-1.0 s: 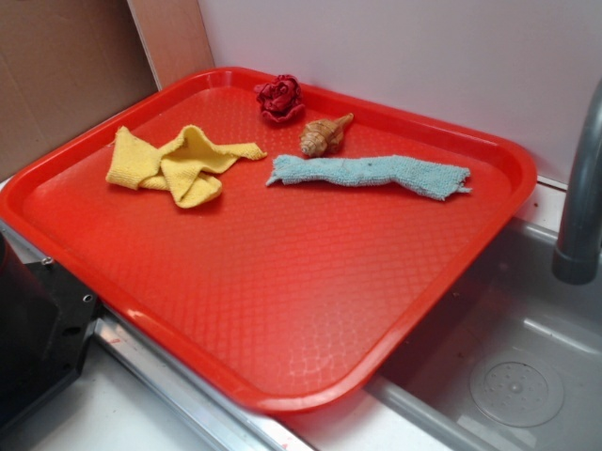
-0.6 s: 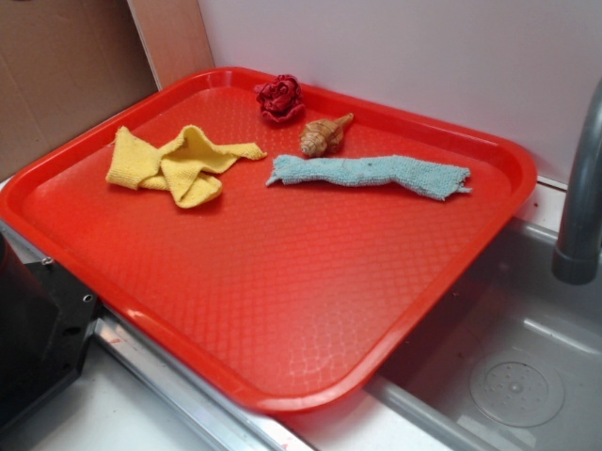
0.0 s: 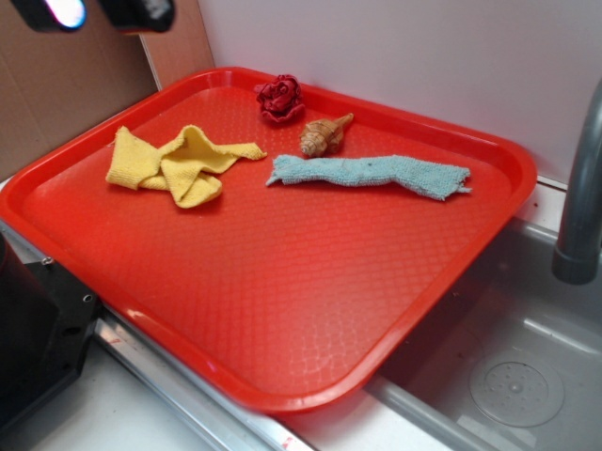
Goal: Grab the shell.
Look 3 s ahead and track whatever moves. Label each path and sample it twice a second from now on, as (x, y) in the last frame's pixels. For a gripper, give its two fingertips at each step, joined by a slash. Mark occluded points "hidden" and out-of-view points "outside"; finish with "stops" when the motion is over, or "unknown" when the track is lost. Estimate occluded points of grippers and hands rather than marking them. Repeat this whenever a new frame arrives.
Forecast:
brown spiral seashell: (325, 134) (325, 134) (325, 134) (325, 134) (309, 130) (284, 112) (231, 44)
robot's right gripper: (80, 31)/(150, 31) (195, 65)/(270, 61) (260, 104)/(328, 104) (277, 130)/(341, 134) (291, 142)/(339, 144) (264, 116)/(315, 117) (212, 54)/(266, 56)

